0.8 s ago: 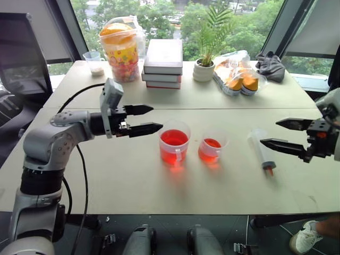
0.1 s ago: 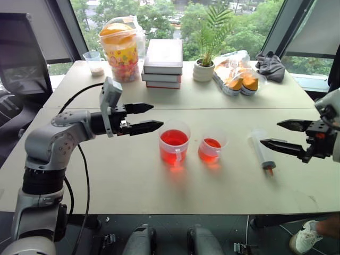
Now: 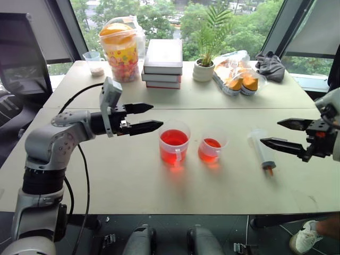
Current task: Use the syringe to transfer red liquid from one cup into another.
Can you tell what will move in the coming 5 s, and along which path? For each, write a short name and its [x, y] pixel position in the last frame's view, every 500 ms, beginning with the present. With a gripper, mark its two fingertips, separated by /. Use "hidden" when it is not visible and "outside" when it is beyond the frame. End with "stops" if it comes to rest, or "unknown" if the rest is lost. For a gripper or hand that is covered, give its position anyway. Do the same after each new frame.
large clear plastic syringe: [262, 150] [262, 150] [259, 137] [256, 124] [242, 100] [194, 78] [174, 110] [172, 118] [172, 118] [174, 116] [174, 114]
left gripper: [164, 123]/[154, 106] [165, 123]/[155, 106] [164, 121]/[154, 104] [164, 118]/[154, 101] [163, 115]/[154, 97] [164, 106]/[155, 89] [169, 101]/[160, 83] [173, 98]/[168, 87] [174, 93]/[171, 89] [175, 89]/[172, 85] [174, 84]/[171, 81]
right gripper: [260, 140]/[277, 123] [256, 126]/[276, 117] [251, 120]/[269, 113] [245, 115]/[262, 108] [229, 97]/[246, 91] [182, 76]/[203, 69] [163, 109]/[180, 101] [162, 118]/[178, 111] stops

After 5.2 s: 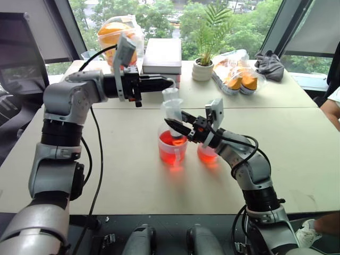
large clear plastic syringe: [174, 114] [169, 109] [195, 70] [219, 101] [218, 104] [219, 103] [220, 104] [222, 105] [223, 107] [229, 89] [266, 110]
left gripper: [174, 83]/[171, 80] [175, 85]/[163, 68] [173, 86]/[163, 71] [194, 85]/[185, 70] [230, 73]/[219, 59] [226, 70]/[223, 67] [226, 77]/[222, 72] [227, 86]/[221, 77] [227, 94]/[219, 82] [183, 91]/[175, 78] [170, 103]/[160, 90]
right gripper: [164, 119]/[181, 111] [159, 114]/[176, 105] [182, 78]/[202, 71] [207, 103]/[227, 98] [207, 106]/[226, 101] [207, 105]/[226, 100] [208, 105]/[228, 100] [209, 105]/[229, 99] [211, 104]/[231, 99] [216, 88]/[238, 82] [253, 105]/[271, 101]

